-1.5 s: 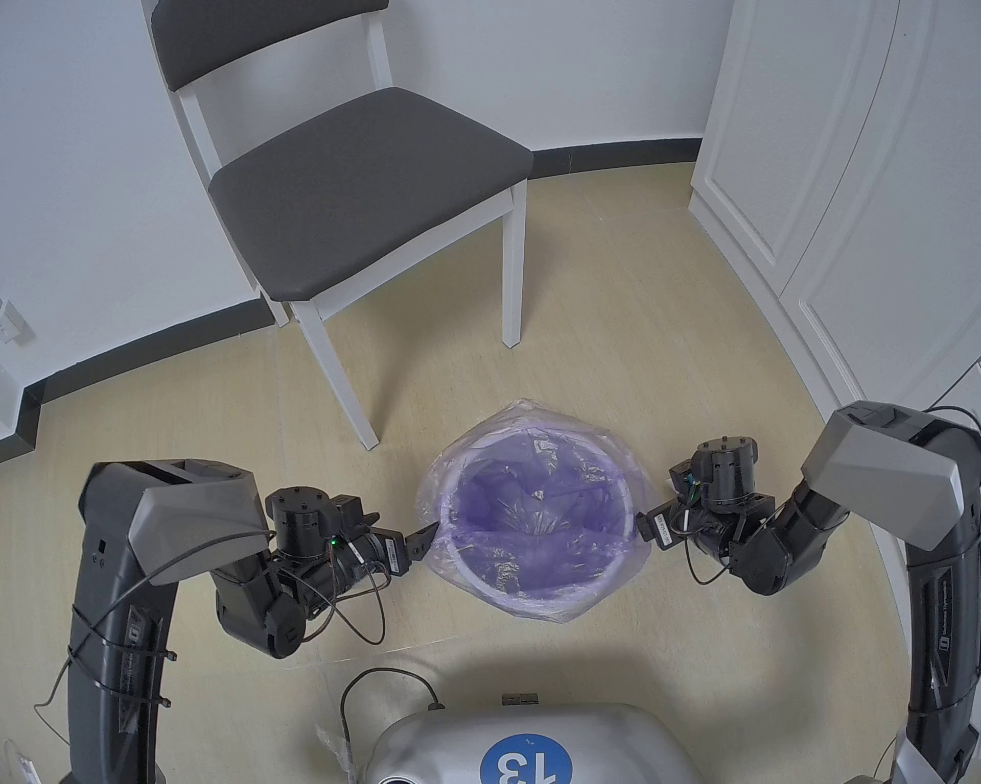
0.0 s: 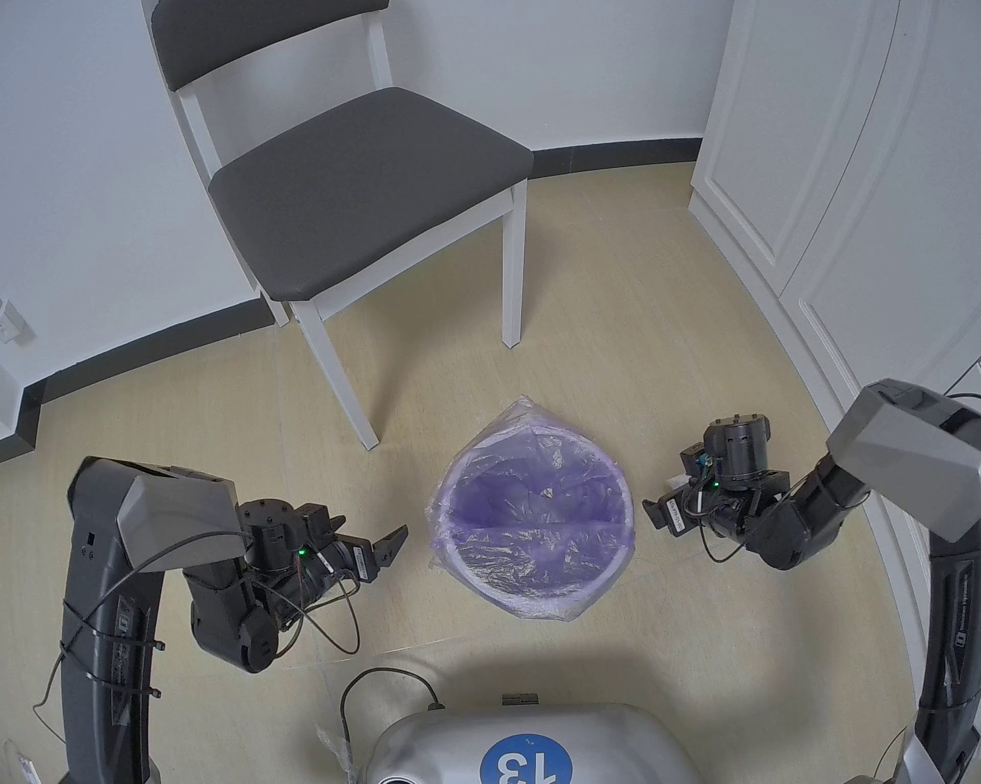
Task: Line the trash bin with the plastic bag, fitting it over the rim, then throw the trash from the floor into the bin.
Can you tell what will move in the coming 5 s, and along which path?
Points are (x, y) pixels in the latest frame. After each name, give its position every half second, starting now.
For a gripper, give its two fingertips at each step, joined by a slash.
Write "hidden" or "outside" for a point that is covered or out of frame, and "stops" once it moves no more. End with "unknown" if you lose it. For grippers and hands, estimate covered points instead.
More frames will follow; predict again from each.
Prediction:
purple round trash bin: (535, 518) (535, 518) (535, 518) (535, 518) (537, 517) (540, 515) (542, 512) (545, 507) (550, 498) stops
translucent purple plastic bag: (532, 513) (532, 513) (532, 513) (531, 513) (528, 515) (526, 518) (527, 519) (530, 511) (533, 498) (534, 489) (535, 490)
robot's left gripper: (342, 530)/(402, 542) (306, 494)/(368, 511) (248, 454)/(313, 482) (242, 457)/(307, 483) (248, 468)/(311, 495) (252, 476)/(315, 505) (254, 477)/(317, 507) (259, 484)/(321, 515) stops
robot's right gripper: (648, 496)/(708, 465) (542, 502)/(610, 447) (522, 557)/(575, 499) (530, 568)/(566, 529) (548, 563)/(550, 560) (537, 609)/(539, 606) (535, 625)/(537, 622) (524, 618)/(526, 615) (513, 648)/(554, 584) (518, 637)/(561, 566) (529, 620)/(576, 544)

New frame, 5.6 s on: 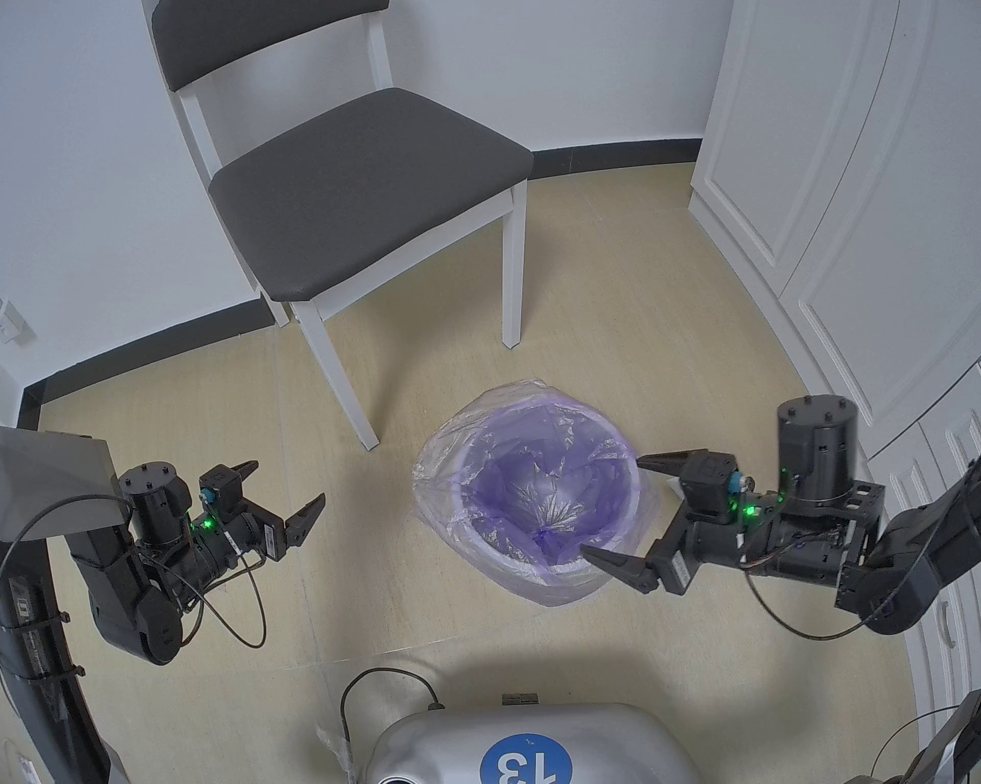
crumpled black and white trash: (717, 499) (717, 499) (717, 499) (717, 499) (717, 499) (717, 499) (717, 499) (717, 500) (716, 501) (722, 503) (733, 419)
robot's left gripper: (257, 475)/(320, 509) (256, 456)/(321, 486) (253, 445)/(320, 476) (269, 457)/(337, 493) (270, 455)/(340, 494) (270, 454)/(339, 492) (276, 459)/(346, 499) (277, 458)/(348, 500) (281, 458)/(353, 504) (279, 452)/(351, 499) (265, 436)/(341, 485)
robot's right gripper: (590, 542)/(645, 461) (709, 444)/(776, 388) (728, 452)/(797, 432) (722, 462)/(784, 457) (717, 504)/(773, 500) (716, 509)/(770, 508) (719, 507)/(757, 507) (736, 505)/(738, 505) (731, 509)/(734, 509) (736, 497)/(739, 497) (762, 394)/(766, 394)

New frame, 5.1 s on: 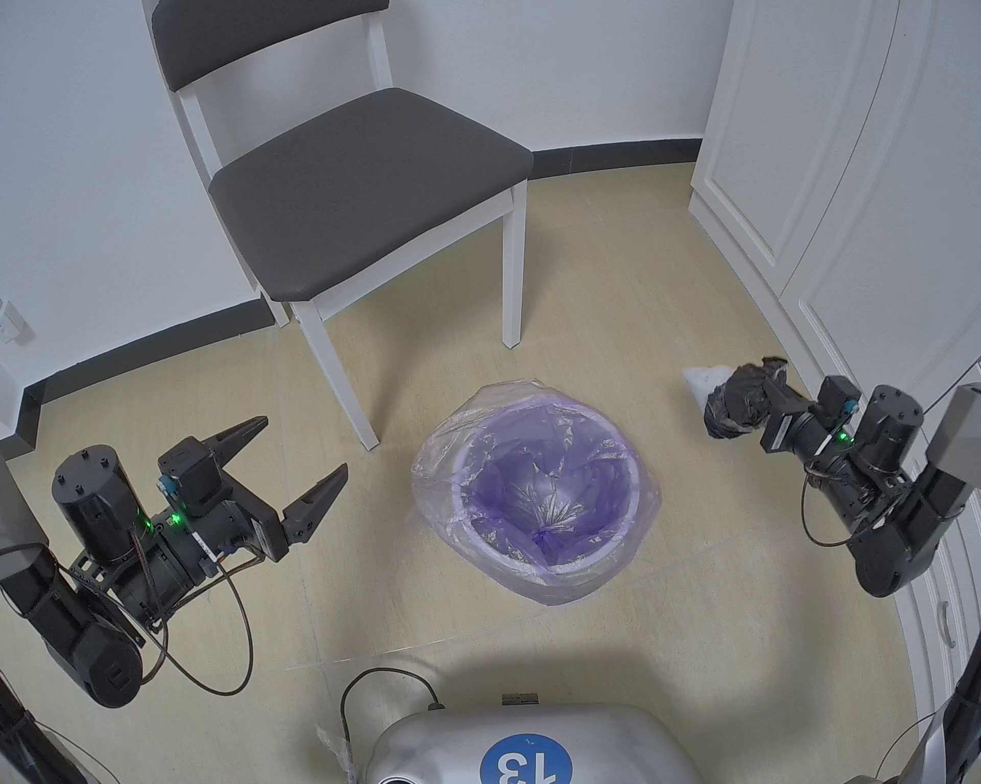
crumpled black and white trash: (736, 398) (688, 329) (614, 390) (550, 456) (555, 476) (547, 475) (546, 478) (547, 481) (549, 486) (553, 498) (556, 510)
robot's left gripper: (263, 432)/(339, 482) (247, 412)/(326, 465) (243, 409)/(322, 462) (236, 406)/(315, 457) (234, 405)/(313, 457) (236, 407)/(314, 458) (241, 411)/(320, 463) (244, 414)/(323, 468) (245, 416)/(324, 470) (246, 417)/(325, 471) (270, 440)/(347, 495)
robot's right gripper: (766, 368)/(769, 368) (704, 270)/(707, 269) (620, 328)/(624, 326) (562, 440)/(566, 438) (567, 458)/(570, 455) (551, 456)/(555, 454) (542, 431)/(546, 430) (551, 462)/(555, 460) (548, 472)/(551, 470) (527, 490)/(563, 468) (516, 482)/(577, 445)

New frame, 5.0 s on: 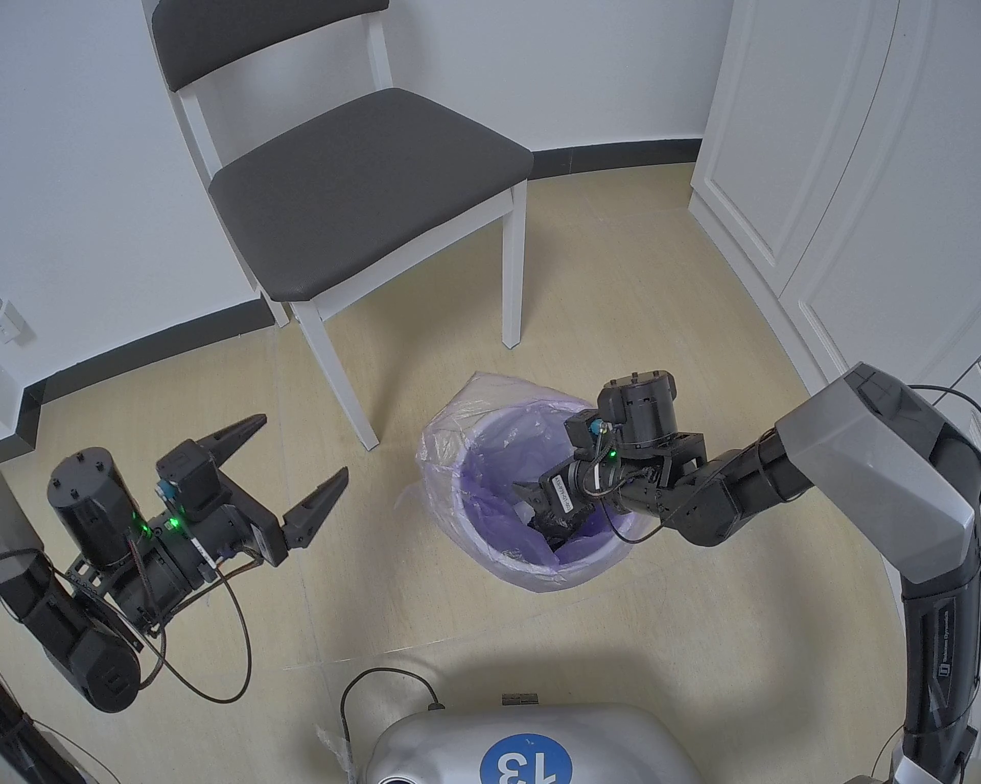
robot's left gripper: (270, 440)/(347, 495) (353, 421)/(424, 451) (405, 397)/(468, 411) (404, 444)/(461, 455) (376, 451)/(433, 459) (378, 485)/(435, 501) (398, 480)/(455, 499) (412, 489)/(467, 508) (372, 499)/(430, 518) (325, 455)/(392, 476) (235, 390)/(314, 409)
robot's right gripper: (516, 482)/(577, 445) (553, 442)/(617, 412) (616, 427)/(679, 406) (663, 444)/(724, 426) (655, 488)/(714, 466) (630, 502)/(684, 481) (625, 516)/(677, 495) (628, 510)/(679, 489) (651, 509)/(704, 488) (693, 458)/(751, 437) (769, 365)/(833, 351)

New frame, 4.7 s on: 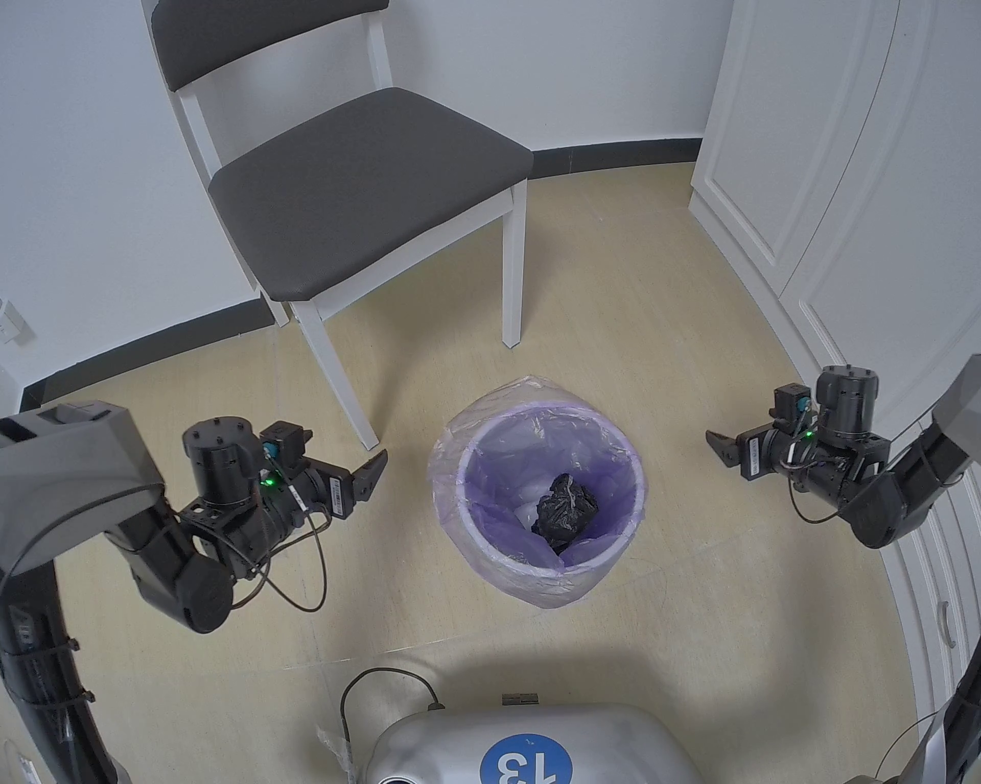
robot's left gripper: (303, 439)/(375, 461) (179, 340)/(257, 349) (53, 261)/(125, 249) outside outside outside outside outside outside/(60, 671) (51, 663)/(121, 708) (48, 668)/(118, 704)
robot's right gripper: (714, 425)/(775, 406) (799, 304)/(864, 298) (896, 193)/(954, 211) outside outside outside outside outside outside outside outside

